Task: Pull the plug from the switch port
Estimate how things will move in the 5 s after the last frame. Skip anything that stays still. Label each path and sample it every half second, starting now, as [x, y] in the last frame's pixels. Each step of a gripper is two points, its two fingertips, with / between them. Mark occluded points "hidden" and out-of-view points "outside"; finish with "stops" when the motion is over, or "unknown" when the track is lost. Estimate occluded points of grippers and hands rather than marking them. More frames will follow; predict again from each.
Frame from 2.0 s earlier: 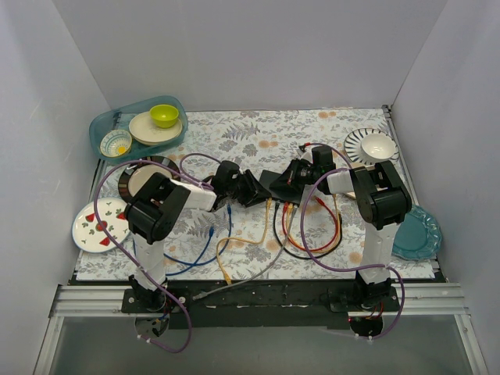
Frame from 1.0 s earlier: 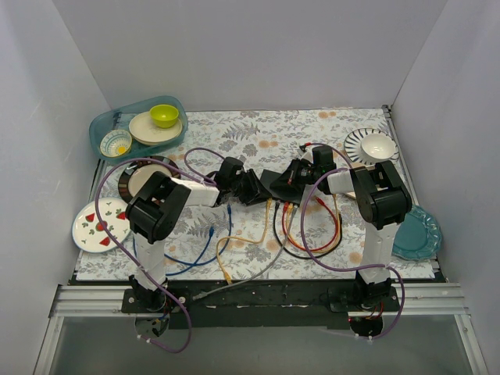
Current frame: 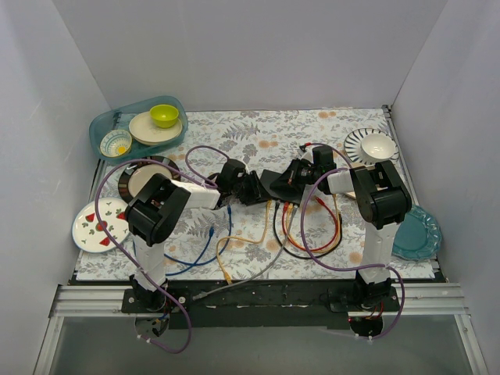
yellow ethernet cable: [244, 241] [244, 241] [245, 240] [244, 241] [244, 241] [245, 241] [246, 244] [249, 261] [233, 255] stops
robot's left gripper: [264, 200]/[270, 198] [267, 200]/[269, 199] [266, 200]/[267, 199] [260, 202]/[268, 198] [266, 202]/[273, 199] [269, 203]/[272, 201] [269, 206]/[272, 204] [258, 219]/[261, 217] [212, 204]/[223, 194] [272, 214]/[278, 209] [276, 207]/[281, 202]

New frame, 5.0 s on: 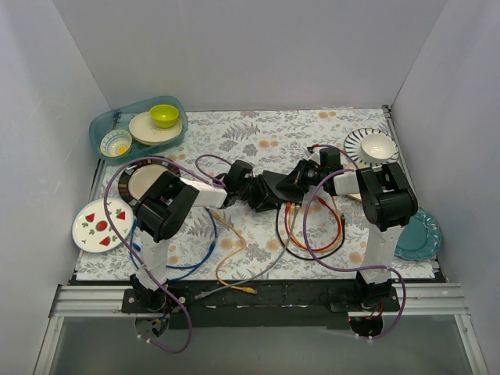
black ethernet cable: [309, 237] [309, 237] [309, 237] [306, 244] [305, 245] [305, 245] [304, 248] [302, 251] [275, 269] stops
robot's left gripper: [276, 206]/[281, 201] [275, 203]/[280, 199] [276, 204]/[279, 201] [268, 211]/[269, 210] [238, 218]/[246, 212] [267, 214]/[278, 211] [277, 212]/[283, 211] [263, 220]/[266, 220] [234, 212]/[254, 206] [276, 209]/[281, 208] [276, 208]/[284, 204]

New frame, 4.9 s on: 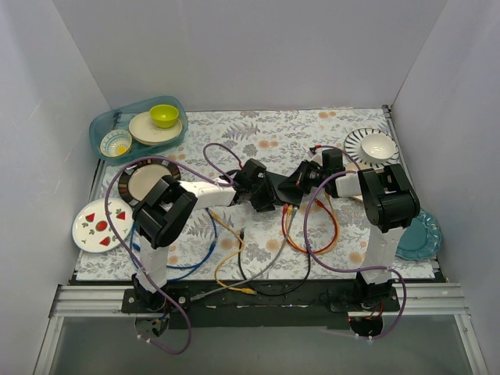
robot's left gripper: [275, 208]/[282, 204] [282, 208]/[289, 203] [282, 207]/[286, 204] [281, 206]/[283, 205] [277, 207]/[288, 197] [273, 209]/[289, 195] [279, 211]/[288, 202] [282, 209]/[288, 203] [282, 209]/[288, 203] [281, 210]/[287, 204] [278, 211]/[286, 206]
robot's right gripper: [280, 186]/[280, 186] [280, 186]/[280, 186] [280, 186]/[280, 186] [280, 186]/[280, 186] [281, 186]/[281, 186] [281, 186]/[281, 186] [287, 178]/[287, 178] [294, 181]/[294, 181] [296, 170]/[296, 170] [288, 186]/[288, 186] [287, 188]/[287, 188]

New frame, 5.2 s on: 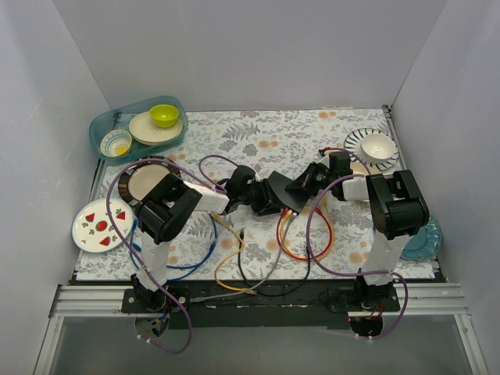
red ethernet cable: [304, 234] [305, 234] [305, 234] [305, 234] [305, 234] [305, 234] [305, 234] [305, 235] [301, 240] [283, 246] [278, 247]
robot's left gripper: [279, 211]/[285, 208] [281, 210]/[286, 207] [281, 211]/[287, 207] [284, 210]/[290, 207] [282, 212]/[288, 209] [283, 211]/[288, 209] [284, 211]/[286, 210] [282, 212]/[284, 211] [274, 221]/[276, 220] [235, 226]/[239, 224] [250, 215]/[261, 210]

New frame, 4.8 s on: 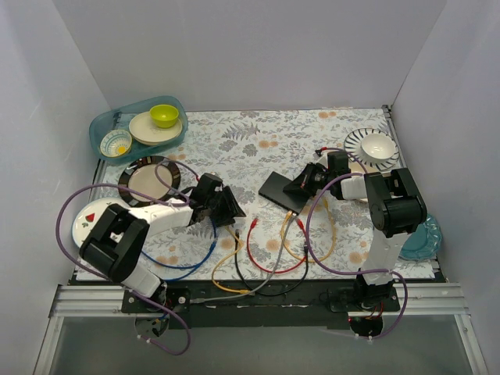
robot's left gripper: [235, 220]/[245, 215] [266, 211]/[275, 207] [273, 202]/[282, 198] [282, 215]/[290, 212] [286, 213]/[292, 211] [285, 213]/[290, 211] [285, 213]/[288, 212] [282, 212]/[283, 212] [279, 215]/[285, 211] [285, 215]/[291, 212] [288, 214]/[291, 213]

